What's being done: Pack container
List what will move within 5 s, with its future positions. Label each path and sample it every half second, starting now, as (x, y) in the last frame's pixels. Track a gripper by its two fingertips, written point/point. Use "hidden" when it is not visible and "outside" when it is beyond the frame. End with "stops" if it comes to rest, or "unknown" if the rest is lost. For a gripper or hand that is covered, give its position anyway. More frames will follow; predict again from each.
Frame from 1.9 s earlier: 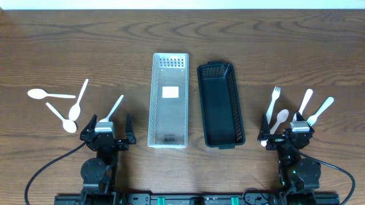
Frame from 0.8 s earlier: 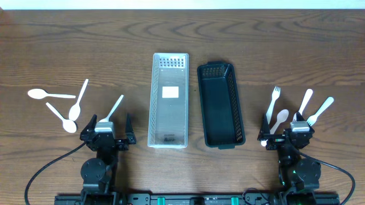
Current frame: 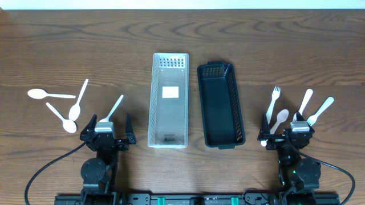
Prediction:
clear plastic tray: (169, 100) (169, 100) (169, 100) (169, 100) (169, 100) (169, 100) (169, 100) (169, 100) (173, 101) (178, 101) (179, 101)
robot's left gripper: (96, 116)/(127, 115) (96, 116)/(127, 115) (96, 116)/(127, 115) (105, 114)/(133, 113) (106, 97)/(135, 91) (118, 108)/(136, 103) (129, 108)/(135, 106) (142, 108)/(147, 107) (151, 110)/(156, 110) (150, 110)/(156, 110) (148, 105)/(154, 105)
robot's right gripper: (265, 114)/(296, 113) (265, 114)/(296, 113) (264, 114)/(296, 113) (263, 112)/(292, 111) (264, 100)/(295, 102) (261, 98)/(280, 98) (262, 102)/(265, 102) (242, 105)/(246, 105) (238, 106)/(241, 106) stops

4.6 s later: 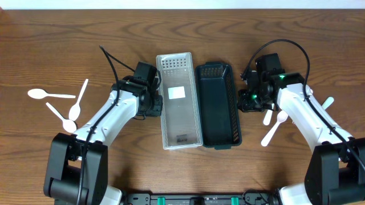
white plastic fork: (272, 105) (272, 105) (272, 105) (272, 105) (272, 105) (272, 105) (272, 105) (272, 105) (272, 105) (271, 105) (271, 97)
robot's left gripper: (149, 109)/(155, 110) (149, 103)/(154, 104) (152, 95)/(157, 96) (152, 90)/(159, 92) (132, 81)/(153, 85) (122, 94)/(151, 96) stops
robot's right gripper: (238, 106)/(241, 106) (237, 106)/(240, 106) (237, 105)/(240, 105) (237, 104)/(241, 104) (263, 80)/(281, 83) (286, 70)/(304, 79) (275, 85)/(292, 93) (270, 96)/(287, 104) (269, 92)/(282, 98) (272, 93)/(279, 96) (273, 89)/(279, 92)

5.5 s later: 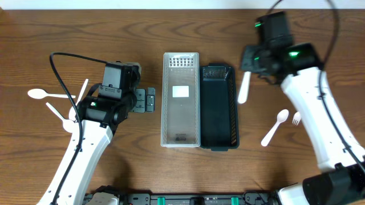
white plastic fork: (247, 80) (218, 112) (220, 112) stops
white plastic spoon: (275, 127) (275, 127) (275, 127) (275, 127) (275, 127) (276, 127) (276, 126) (269, 118) (234, 81) (209, 113) (206, 113)
robot's right gripper: (244, 60)/(251, 62) (213, 96)/(219, 96) (218, 73)/(235, 73) (291, 79)/(310, 93) (274, 117)/(290, 130) (272, 118)/(286, 130) (278, 123)/(280, 125) (274, 113)/(276, 114) (233, 75)/(235, 76) (215, 103)/(223, 103) (251, 55)/(266, 59)

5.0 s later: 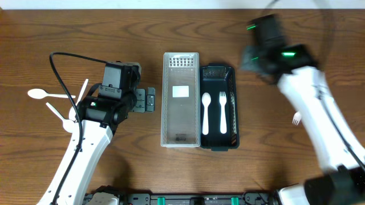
white plastic fork: (303, 107) (303, 107) (303, 107) (303, 107) (294, 97) (255, 63) (217, 93) (213, 101) stops
robot's right gripper: (251, 55)/(266, 59) (311, 88)/(326, 98) (296, 106)/(310, 114) (299, 109)/(303, 111) (296, 103)/(297, 103) (241, 67)/(243, 67) (216, 94)/(219, 94) (227, 64)/(240, 65) (329, 75)/(344, 87) (318, 108)/(332, 120) (314, 108)/(327, 120)

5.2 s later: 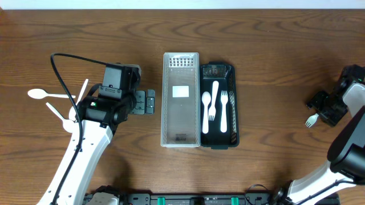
mint green plastic fork: (319, 112) (317, 111) (313, 108) (281, 87) (235, 91) (214, 96) (211, 99) stops
robot's left gripper: (121, 97)/(150, 98) (121, 97)/(150, 98) (121, 97)/(150, 98) (121, 98)/(150, 99) (121, 98)/(150, 99) (121, 100)/(150, 101) (99, 101)/(131, 99) (83, 99)/(112, 106) (95, 104)/(119, 113) (95, 110)/(118, 116) (99, 110)/(116, 115)
robot's right gripper: (311, 109)/(326, 121) (315, 114)/(319, 117) (312, 115)/(314, 116) (260, 59)/(262, 60) (221, 88)/(223, 88) (212, 98)/(218, 98) (208, 70)/(224, 68) (270, 44)/(290, 47) (271, 47)/(292, 50) stops

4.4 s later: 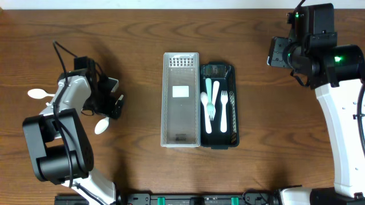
white plastic spoon: (109, 116) (107, 115) (106, 115) (123, 100) (140, 85) (185, 103) (188, 109) (189, 110) stops
robot's left gripper: (95, 109)/(118, 115) (97, 110)/(118, 116) (107, 112)/(109, 113) (110, 115)/(110, 115) (144, 86)/(144, 86) (186, 99)/(186, 99) (174, 97)/(190, 101) (86, 60)/(114, 52) (33, 101)/(38, 75) (44, 101)/(48, 79) (47, 105)/(50, 85)
robot's right gripper: (272, 49)/(291, 51) (272, 49)/(291, 51) (272, 49)/(291, 52) (272, 48)/(291, 51) (272, 46)/(291, 49) (272, 47)/(291, 49) (272, 47)/(291, 50) (272, 51)/(291, 54) (272, 53)/(291, 55) (272, 58)/(291, 60) (272, 59)/(291, 61)

